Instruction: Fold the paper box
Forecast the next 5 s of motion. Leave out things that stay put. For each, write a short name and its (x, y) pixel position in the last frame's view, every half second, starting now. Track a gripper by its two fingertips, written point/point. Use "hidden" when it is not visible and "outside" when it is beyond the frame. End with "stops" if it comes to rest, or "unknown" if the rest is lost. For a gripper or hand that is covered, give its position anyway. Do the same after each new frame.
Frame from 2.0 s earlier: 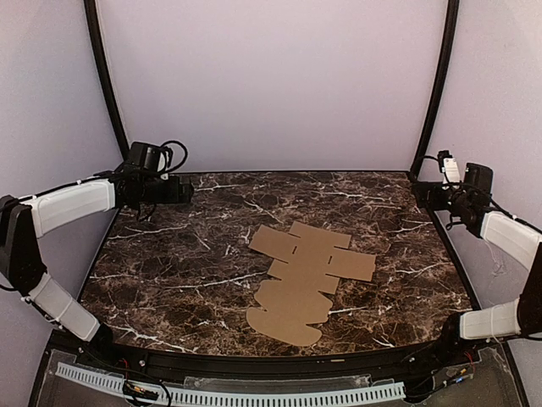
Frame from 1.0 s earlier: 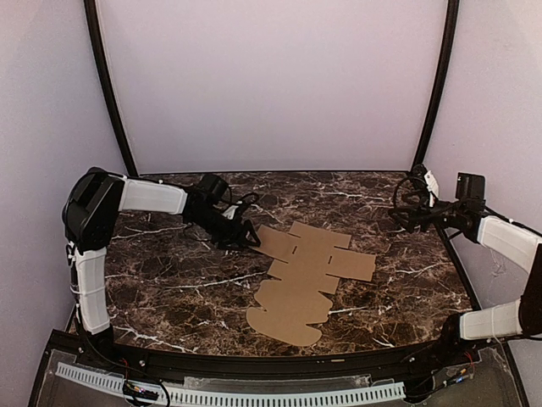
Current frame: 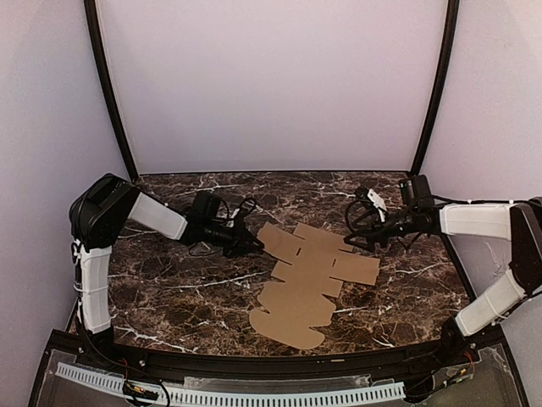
brown cardboard box blank: (307, 282) (300, 275) (295, 270) (295, 271) (297, 273) (297, 270) (296, 268) (292, 279) (286, 292) (280, 293) (279, 287)
robot's left gripper: (263, 247)/(263, 247) (248, 233)/(249, 233) (250, 233)/(250, 233) (249, 232)/(249, 232) (252, 234)/(252, 235) (251, 231)/(252, 231) (251, 230)/(252, 230) (228, 226)/(241, 230) (239, 218)/(248, 225) (262, 223)/(267, 230) (272, 224)/(273, 225)
robot's right gripper: (345, 240)/(352, 225) (336, 218)/(342, 208) (333, 222)/(333, 215) (325, 227)/(324, 224) (322, 203)/(322, 191) (325, 223)/(323, 219) (324, 225)/(324, 225) (310, 236)/(310, 236) (300, 241)/(300, 241) (297, 243)/(297, 243) (300, 235)/(300, 235)

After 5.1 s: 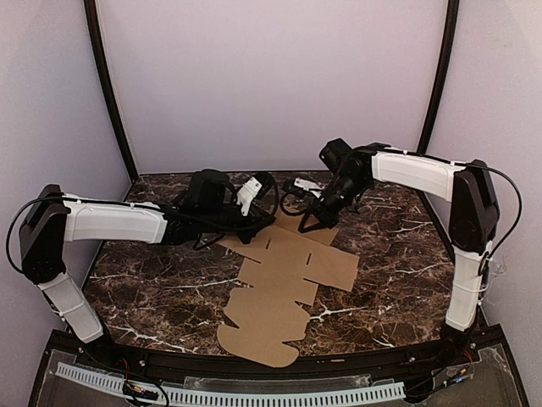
brown cardboard box blank: (279, 284) (278, 281) (278, 277) (269, 277) (270, 280) (273, 289) (272, 289) (273, 287) (278, 281) (283, 274) (289, 267)
robot's left gripper: (274, 220)/(275, 220) (285, 214)/(290, 219) (258, 185)/(274, 211) (254, 195)/(263, 210) (265, 210)/(270, 223) (275, 219)/(277, 227) (285, 222)/(286, 226) (289, 220)/(289, 221) (285, 213)/(285, 213) (286, 206)/(286, 207) (286, 201)/(286, 202)
robot's right gripper: (300, 231)/(300, 230) (303, 227)/(303, 227) (303, 226)/(303, 226) (294, 225)/(294, 225) (294, 233)/(294, 233) (297, 239)/(297, 238) (296, 236)/(296, 236) (304, 227)/(303, 222) (340, 206)/(340, 202) (326, 214)/(326, 209) (329, 207)/(330, 203)

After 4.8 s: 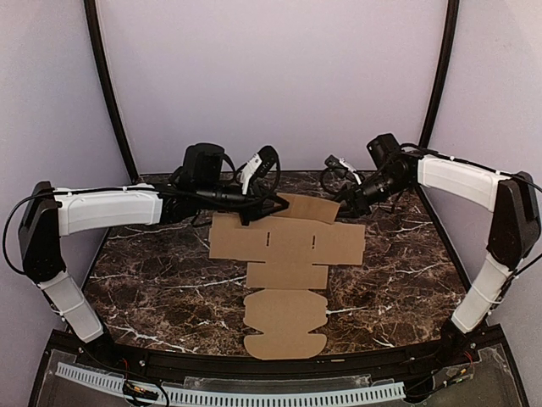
brown cardboard box blank: (287, 269) (293, 264) (300, 258) (306, 252) (308, 248) (306, 252) stops
robot's left gripper: (286, 203)/(286, 204) (284, 201)/(285, 202) (288, 191)/(288, 191) (289, 190)/(289, 190) (291, 188)/(291, 188) (289, 192)/(290, 193) (292, 190)/(292, 191) (293, 186)/(293, 187) (294, 189)/(294, 189) stops
robot's right gripper: (325, 215)/(325, 211) (342, 197)/(342, 192) (332, 195)/(330, 192) (326, 188)/(326, 187) (324, 182)/(325, 181) (361, 157)/(366, 149) (342, 185)/(344, 178) (337, 188)/(335, 179) (323, 193)/(321, 190) (320, 192)/(320, 191) (353, 172)/(356, 163)

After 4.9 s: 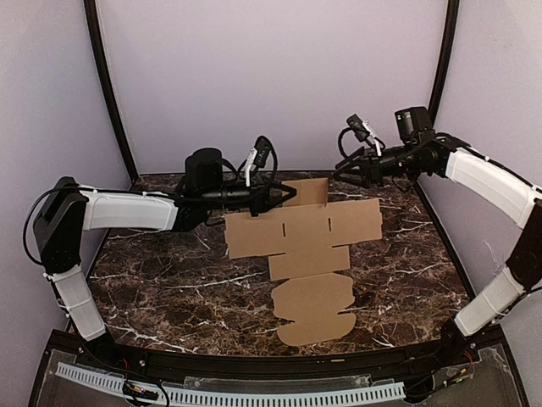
brown cardboard box blank: (308, 257) (306, 251) (305, 240) (303, 239) (304, 240) (308, 242) (307, 247) (305, 248) (302, 253) stops
robot's left gripper: (294, 192)/(294, 192) (289, 188)/(289, 188) (283, 179)/(284, 179) (287, 181)/(287, 181) (290, 180)/(292, 181) (290, 179)/(290, 179) (288, 185)/(289, 185) (288, 186)/(288, 186) stops
robot's right gripper: (335, 176)/(338, 169) (360, 203)/(364, 195) (361, 204)/(361, 201) (341, 219)/(340, 212) (338, 223)/(337, 215) (354, 215)/(354, 204) (350, 182)/(354, 166) (326, 183)/(334, 167) (333, 185)/(341, 168) (319, 187)/(332, 169) (338, 180)/(351, 169)

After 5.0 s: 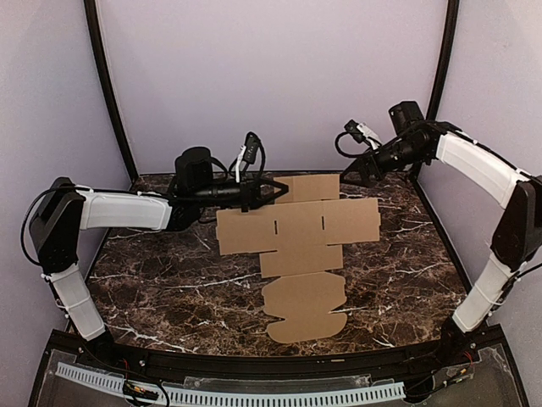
brown cardboard box blank: (301, 252) (302, 244) (303, 238) (302, 232) (303, 230) (305, 228) (304, 227) (304, 232) (294, 234) stops
robot's left gripper: (286, 189)/(286, 189) (285, 182)/(286, 182) (286, 179)/(287, 179) (289, 176)/(289, 176) (288, 171)/(288, 171) (288, 169)/(287, 169) (287, 169)/(287, 169) (288, 171)/(288, 171) (274, 176)/(275, 175) (270, 175)/(270, 175) (278, 171)/(278, 171)
robot's right gripper: (341, 179)/(353, 168) (359, 206)/(365, 196) (336, 215)/(336, 203) (324, 214)/(324, 208) (330, 204)/(328, 198) (327, 196)/(327, 196) (327, 195)/(327, 195) (334, 198)/(334, 190) (330, 181)/(329, 164) (308, 197)/(312, 189) (342, 197)/(350, 186)

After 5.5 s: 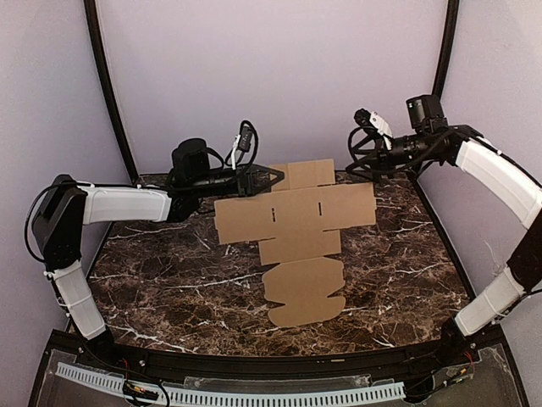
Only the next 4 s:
brown cardboard box blank: (299, 237) (298, 238) (296, 237) (304, 225) (300, 219) (301, 222) stops
robot's left gripper: (283, 177)/(283, 177) (284, 177)/(284, 177) (285, 176)/(285, 176) (214, 160)/(223, 165) (233, 191)/(238, 194) (260, 191)/(263, 197) (228, 184)/(234, 191) (223, 204)/(227, 215) (222, 209)/(229, 220)
robot's right gripper: (347, 171)/(353, 152) (348, 189)/(348, 180) (348, 198)/(348, 197) (357, 192)/(357, 192) (357, 189)/(357, 189) (354, 186)/(354, 186) (357, 191)/(357, 191) stops

